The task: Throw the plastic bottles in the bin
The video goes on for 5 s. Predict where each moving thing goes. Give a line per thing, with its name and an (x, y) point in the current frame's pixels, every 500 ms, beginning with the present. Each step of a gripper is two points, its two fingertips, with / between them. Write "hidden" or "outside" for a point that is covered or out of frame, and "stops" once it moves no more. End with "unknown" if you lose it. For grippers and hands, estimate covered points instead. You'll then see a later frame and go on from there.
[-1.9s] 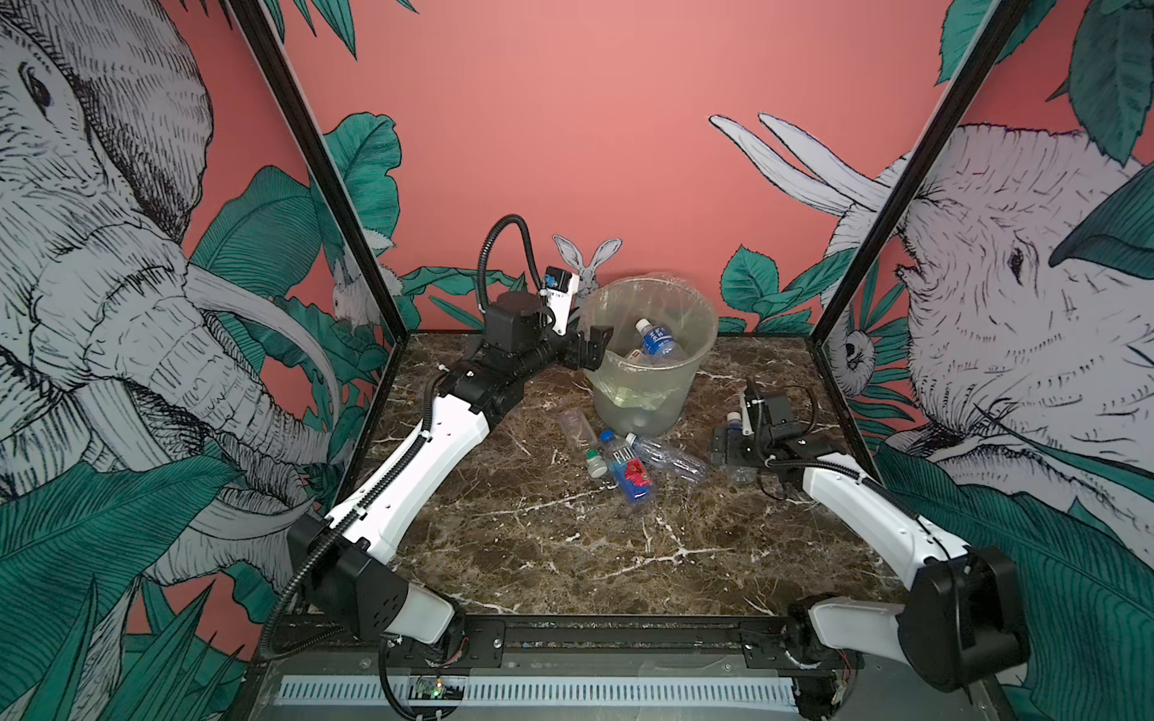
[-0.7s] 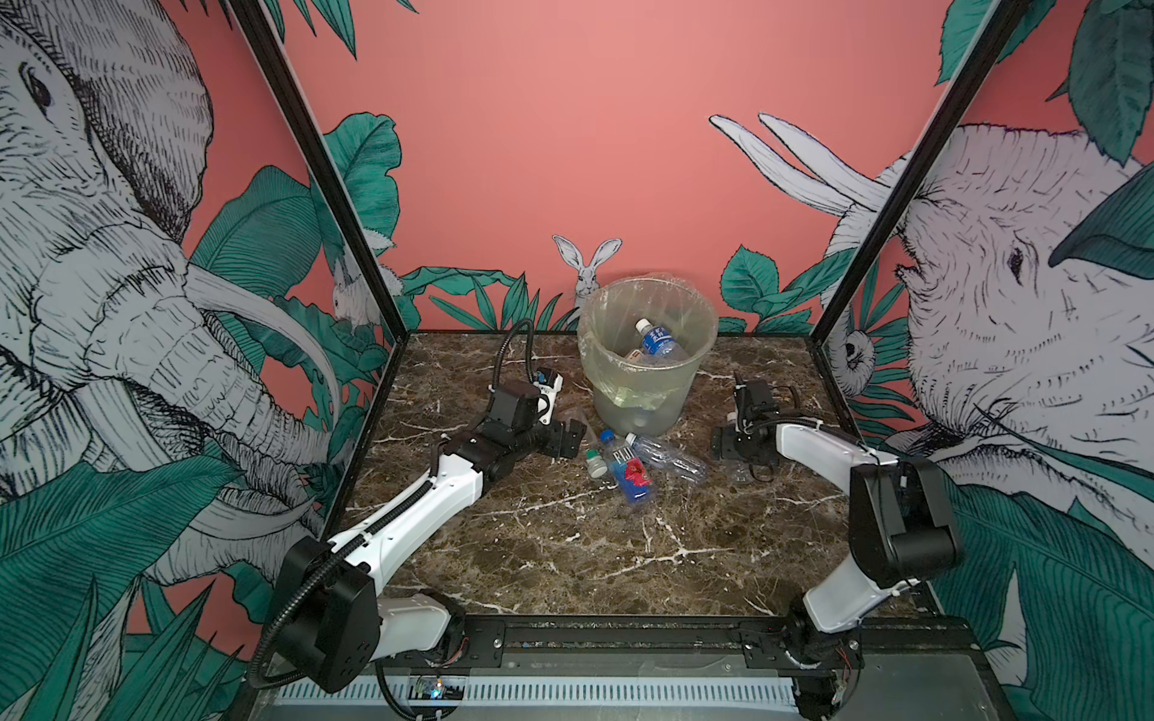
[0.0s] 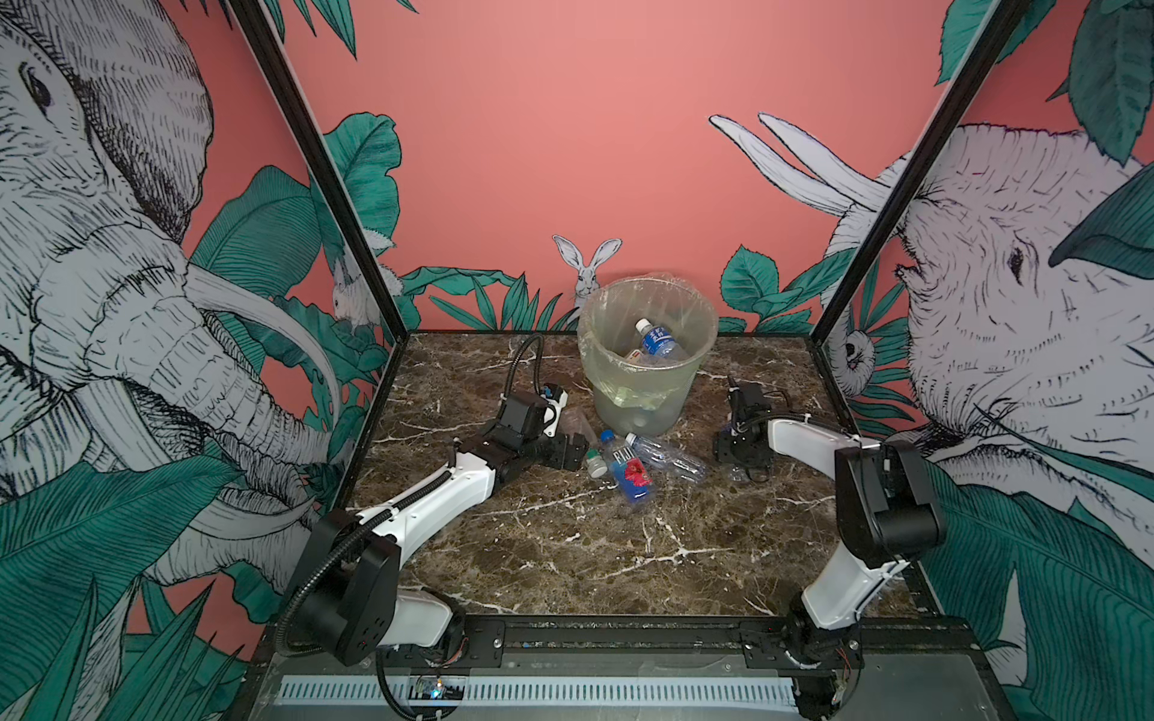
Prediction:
blue-label bottle with white cap: (738, 447) (735, 445) (731, 441) (742, 433) (752, 350) (660, 342) (620, 348) stops
left gripper: (588, 440)/(579, 470) (590, 442)/(579, 472) (590, 442)/(579, 472) (590, 443)/(581, 474) (590, 443)/(581, 474) (586, 443)/(577, 475) (584, 442)/(576, 475) (586, 427)/(585, 461) (590, 421)/(590, 450) stops
right gripper: (716, 454)/(745, 442) (721, 460)/(743, 448) (718, 473)/(740, 457) (729, 478)/(751, 458) (736, 404)/(757, 380) (696, 350)/(701, 316) (700, 366)/(696, 327) (705, 445)/(704, 412) (709, 491)/(709, 458) stops

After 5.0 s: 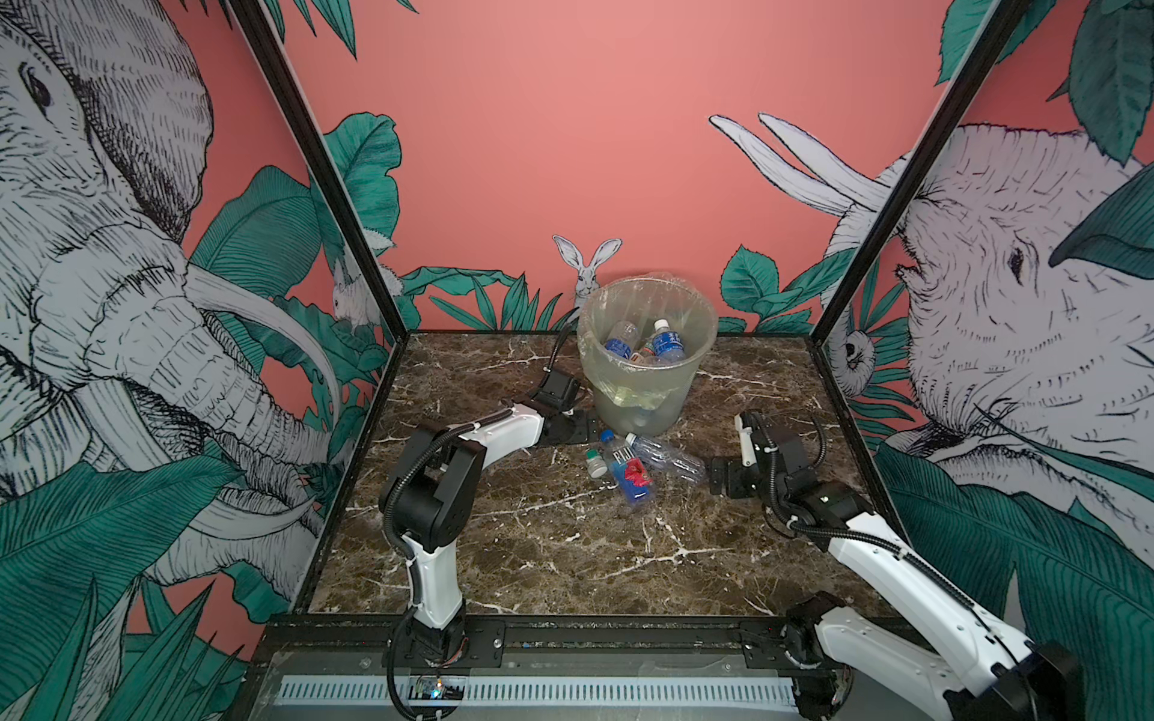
clear bottle with green band: (582, 442) (568, 449) (563, 449) (554, 453) (545, 438) (539, 416) (533, 394) (612, 340) (652, 331) (644, 339) (644, 339)
left gripper: (590, 418)/(588, 445) (582, 433)/(573, 456) (578, 437)/(561, 458) (571, 450)/(543, 460) (563, 441)/(534, 457) (557, 425)/(531, 451) (551, 409)/(527, 445) (615, 321)/(597, 357) (622, 302)/(609, 339) (593, 349)/(583, 386) (576, 398)/(567, 430)
right gripper: (710, 494)/(709, 460) (707, 496)/(705, 460) (705, 496)/(704, 460) (705, 496)/(703, 460) (701, 493)/(698, 458) (695, 490)/(692, 455) (690, 487)/(686, 453) (690, 485)/(685, 451) (683, 492)/(677, 459) (659, 506)/(651, 473) (633, 507)/(632, 474)

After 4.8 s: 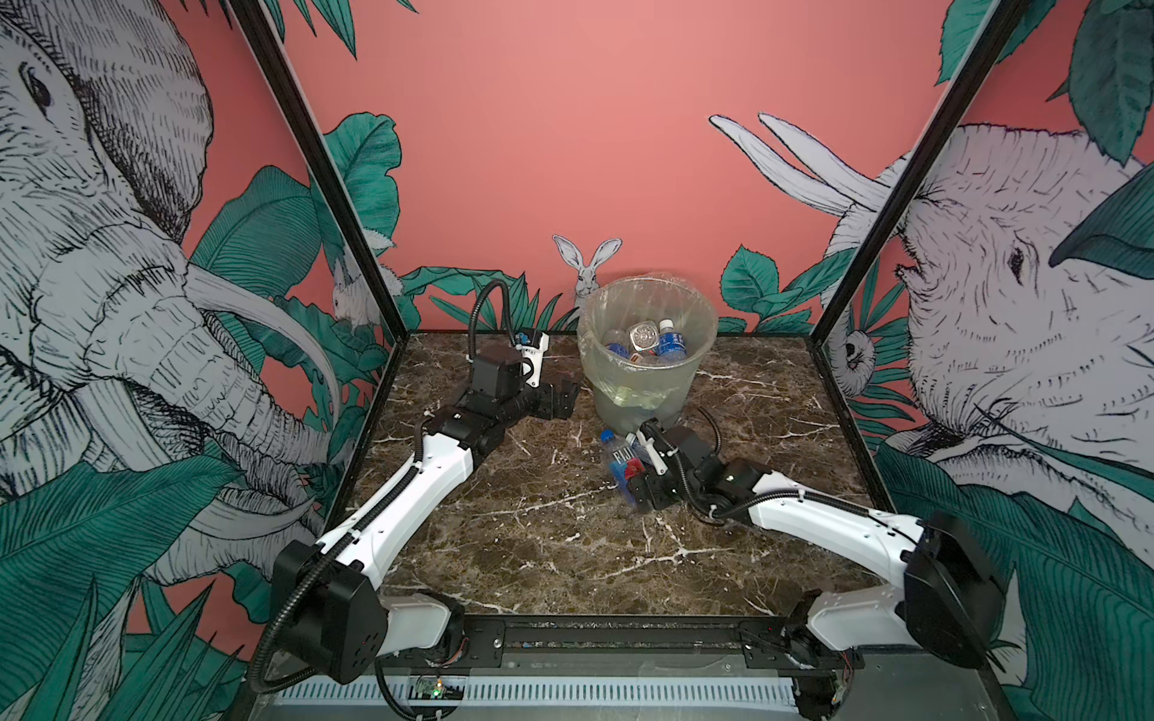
clear bottle with green band: (644, 339) (644, 339) (644, 339) (644, 339) (644, 339) (644, 339) (644, 339) (644, 339) (626, 335) stops
blue-capped bottle with red flower label: (627, 469) (627, 469) (626, 469) (623, 469) (628, 467) (647, 463) (673, 423) (691, 306) (656, 317) stops
left gripper: (579, 386)/(570, 418) (571, 416)/(562, 448) (566, 436)/(557, 467) stops
right gripper: (638, 510)/(633, 476) (625, 503)/(631, 472) (617, 496)/(633, 473) (616, 493)/(637, 478) (627, 500)/(648, 485) (652, 510)/(673, 495) (672, 481)/(696, 463) (678, 370)/(701, 351) (678, 350)/(674, 312) (675, 422)/(672, 387) (670, 479)/(671, 448)

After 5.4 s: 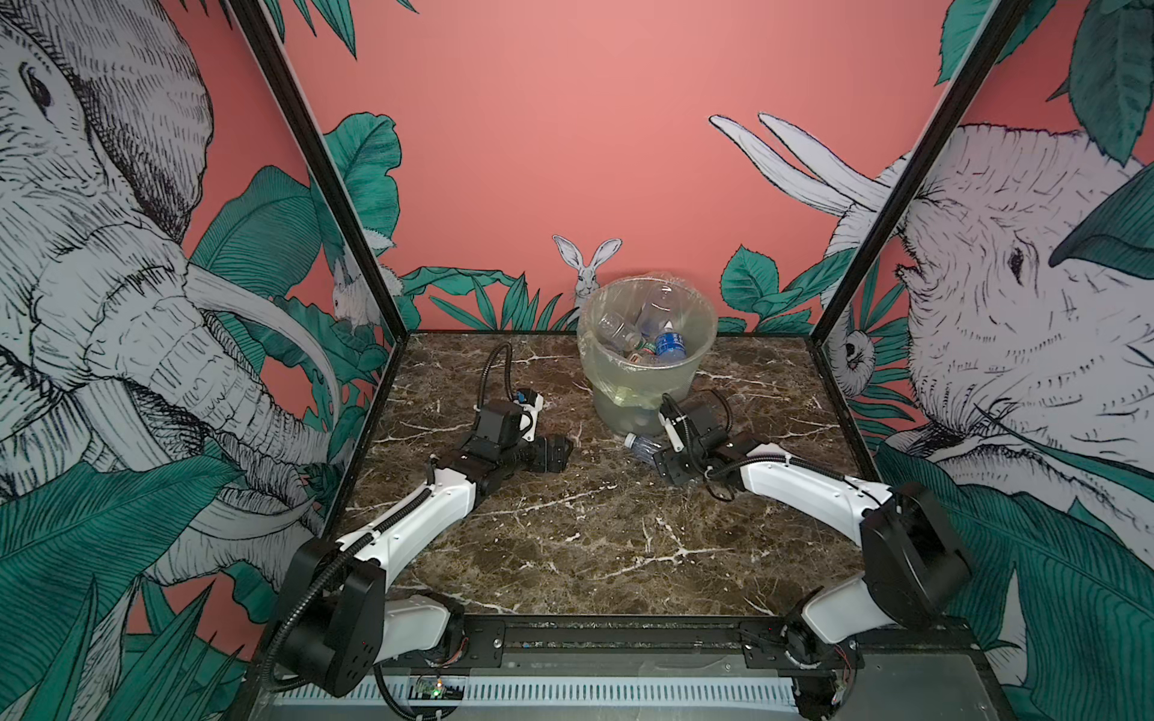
slim clear bottle with white cap: (667, 458) (658, 462) (651, 465) (663, 470) (694, 458) (701, 397) (635, 310) (614, 328) stops
left gripper: (573, 440)/(564, 470) (573, 440)/(564, 470) (573, 440)/(564, 470) (574, 440)/(565, 471) (576, 442)/(567, 472) (577, 442)/(568, 472) (577, 441)/(568, 471) (577, 440)/(568, 470) (565, 420)/(559, 451) (543, 405)/(541, 436) (514, 398)/(514, 429)
right gripper: (658, 479)/(671, 452) (654, 478)/(672, 460) (649, 483)/(669, 469) (664, 497)/(684, 484) (699, 505)/(719, 488) (704, 450)/(726, 431) (638, 346)/(645, 316) (679, 371)/(675, 333) (711, 416)/(709, 382) (736, 442)/(737, 411) (756, 443)/(759, 415)

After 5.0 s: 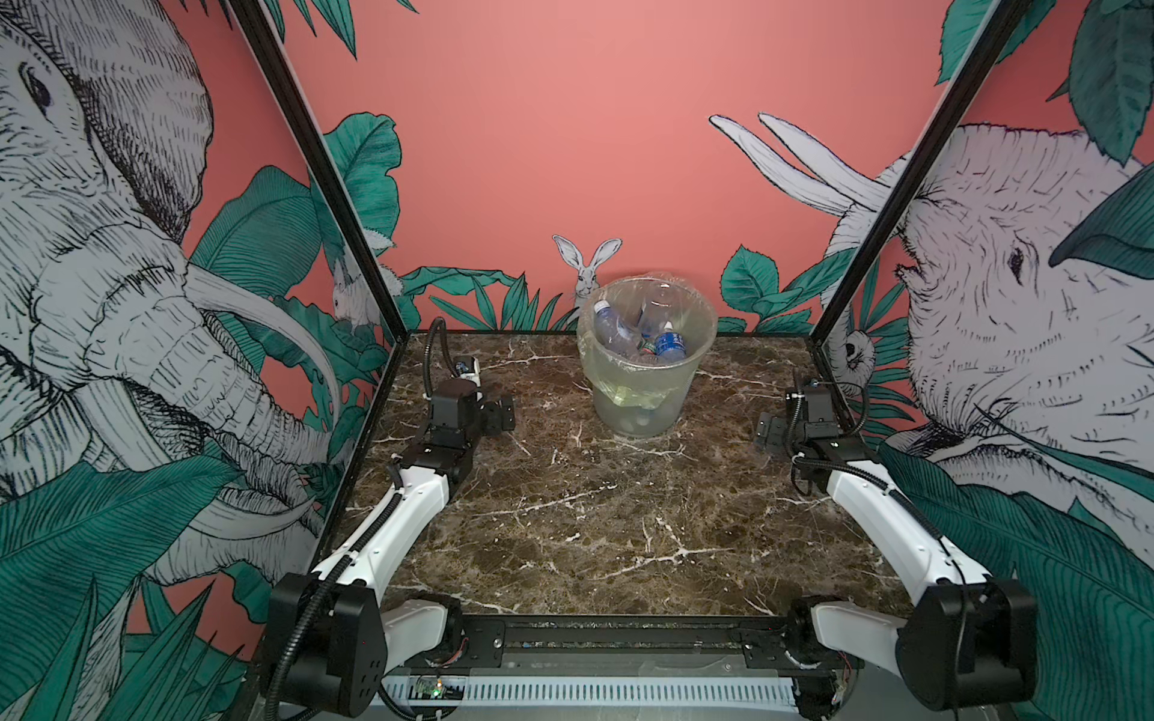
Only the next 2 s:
left gripper: (514, 398)/(514, 429) (498, 413)/(498, 443) (501, 432)/(500, 461) stops
right gripper: (756, 443)/(759, 415) (750, 460)/(754, 431) (745, 460)/(747, 433) (740, 462)/(742, 435) (736, 463)/(738, 436)

